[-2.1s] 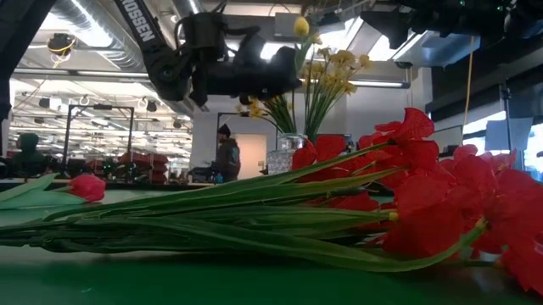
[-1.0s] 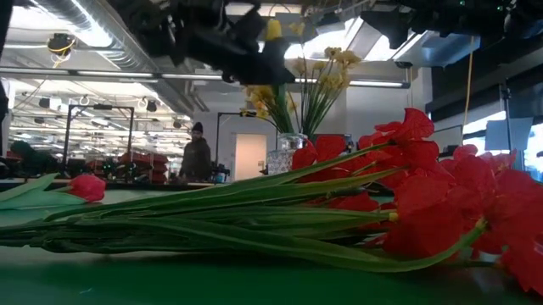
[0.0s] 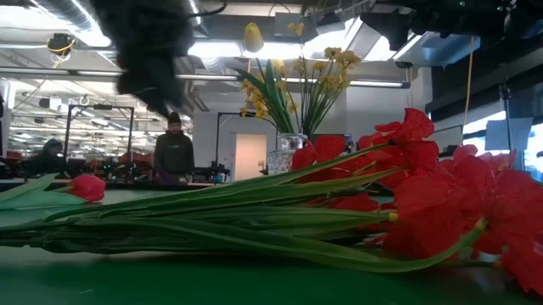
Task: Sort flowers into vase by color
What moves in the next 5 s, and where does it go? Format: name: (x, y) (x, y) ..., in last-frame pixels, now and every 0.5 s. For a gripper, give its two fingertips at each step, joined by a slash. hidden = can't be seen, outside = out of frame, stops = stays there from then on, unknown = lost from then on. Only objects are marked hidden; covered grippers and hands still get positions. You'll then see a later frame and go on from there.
yellow tulip: (271, 93) (271, 93) (271, 93) (271, 93) (271, 93) (271, 93) (273, 93) (279, 93) (293, 94) (306, 95) (311, 95)
red tulip: (44, 191) (44, 191) (44, 191) (44, 191) hidden hidden hidden (287, 47) (280, 55) (273, 63) (270, 72)
robot's left gripper: (171, 118)/(180, 106) (37, 131)/(50, 119) outside outside (69, 165)/(69, 165) outside outside (298, 56)/(298, 55) (296, 68)/(297, 64) (285, 92)/(289, 84) (239, 87)/(247, 77)
robot's right gripper: outside/(361, 19) outside/(361, 20) outside/(361, 20) outside/(361, 20) outside/(361, 20) outside/(361, 21) (373, 2)/(361, 27) (373, 6)/(361, 30) (372, 6)/(360, 30) outside/(372, 11) outside/(386, 23)

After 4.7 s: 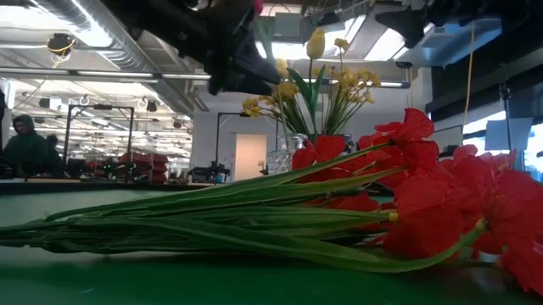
red tulip: (271, 66) (269, 75) (268, 84) (266, 91) (266, 91) (266, 91) (266, 91) (266, 91) (266, 91) (270, 90) (277, 93)
red flower bunch: (479, 185) (479, 185) (479, 185) (479, 184) (475, 182) (472, 180) (434, 97) (395, 13) (325, 18) (277, 34) (277, 52)
robot's left gripper: (272, 91)/(280, 81) (220, 87)/(227, 76) (184, 94)/(190, 84) (193, 87)/(199, 74) (196, 55)/(196, 31) (188, 59)/(186, 31) (188, 58)/(186, 30) (191, 50)/(187, 22) (195, 47)/(193, 18) stops
robot's right gripper: outside/(375, 18) (411, 2)/(396, 35) (456, 58)/(431, 89) outside outside outside (538, 134)/(535, 136) outside outside (274, 26)/(274, 26) (276, 48)/(277, 49)

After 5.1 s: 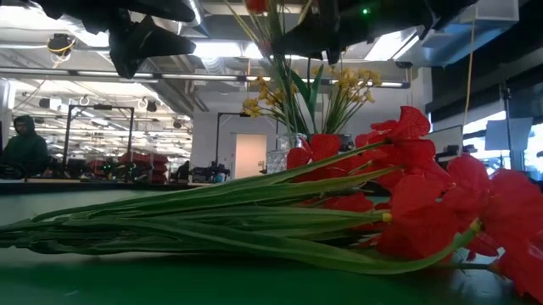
red flower bunch: (277, 55) (271, 68) (262, 68) stops
red flower bunch: (309, 208) (309, 208) (309, 208) (309, 208) (312, 208) (314, 208) hidden hidden hidden hidden (261, 7)
robot's left gripper: (195, 48)/(192, 20) (194, 49)/(192, 20) (153, 47)/outside (141, 132)/(101, 88) (146, 229)/(110, 227) (151, 247)/(137, 251) (212, 43)/(212, 42) outside outside outside outside
robot's right gripper: (276, 48)/(277, 50) (294, 48)/(300, 59) (343, 21)/(344, 42) outside/(363, 10) outside outside outside outside outside outside/(366, 6) outside/(360, 11)

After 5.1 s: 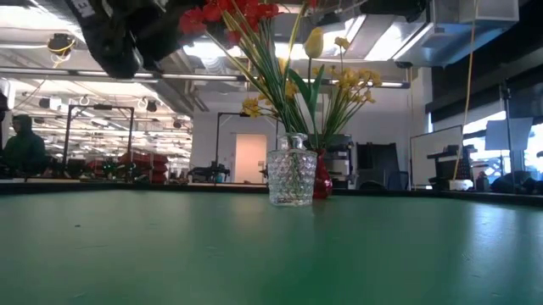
red flower bunch: (264, 68) (266, 67) (272, 66) (278, 65) (275, 65) (278, 65) (285, 66) (292, 66) (304, 68) (309, 70) (273, 69)
red flower bunch: (261, 7) (279, 19) (289, 30) (283, 28) (279, 23) (282, 29) (288, 37) (295, 46) (303, 55) (310, 63) (282, 63)
robot's left gripper: outside (284, 3)/(284, 2) (296, 33)/(296, 33) (293, 14)/(293, 13) outside (274, 16)/(274, 16) (301, 20)/(301, 19) (309, 53)/(309, 53) (312, 68)/(312, 66) (316, 98)/(315, 90) (291, 113)/(290, 102)

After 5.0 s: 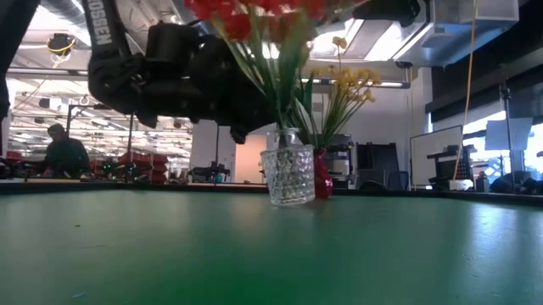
red tulip: (277, 97) (275, 97) (262, 97) (249, 96) (233, 93) (218, 89) stops
red flower bunch: (273, 69) (295, 69) (288, 72) (281, 74) (272, 75) (266, 75) stops
red flower bunch: (282, 63) (298, 64) (292, 66) (286, 68) (278, 69) (272, 69) stops
red tulip: hidden hidden hidden hidden hidden hidden hidden hidden hidden (524, 204) (490, 107)
clear glass vase: (288, 169) (288, 171) (275, 171) (263, 170) (253, 170) (247, 170) stops
robot's left gripper: (291, 113)/(290, 102) (289, 115)/(290, 102) (271, 121)/(275, 108) (254, 124)/(257, 111) (233, 128)/(236, 114) (213, 79)/(212, 62) (171, 59)/(163, 29) (157, 59)/(147, 30) (160, 73)/(151, 45) (160, 73)/(151, 45) (179, 36)/outside
robot's right gripper: outside/(354, 17) outside/(350, 9) outside/(350, 9) outside/(350, 8) outside/(367, 11) (400, 11)/(395, 41) (525, 105)/(537, 121) outside outside outside (519, 139)/(520, 140)

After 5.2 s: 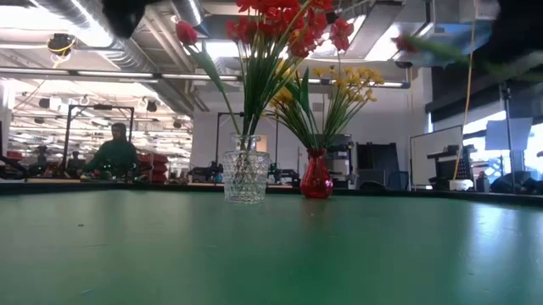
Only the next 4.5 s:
red tulip: (473, 58) hidden hidden hidden hidden (238, 17) (236, 25) (227, 37) (218, 50) (222, 64)
robot's left gripper: outside outside outside outside outside outside outside outside (217, 32)/(217, 32) (224, 55)/(226, 51)
robot's right gripper: (474, 71)/(475, 71) outside outside outside outside outside outside outside outside outside

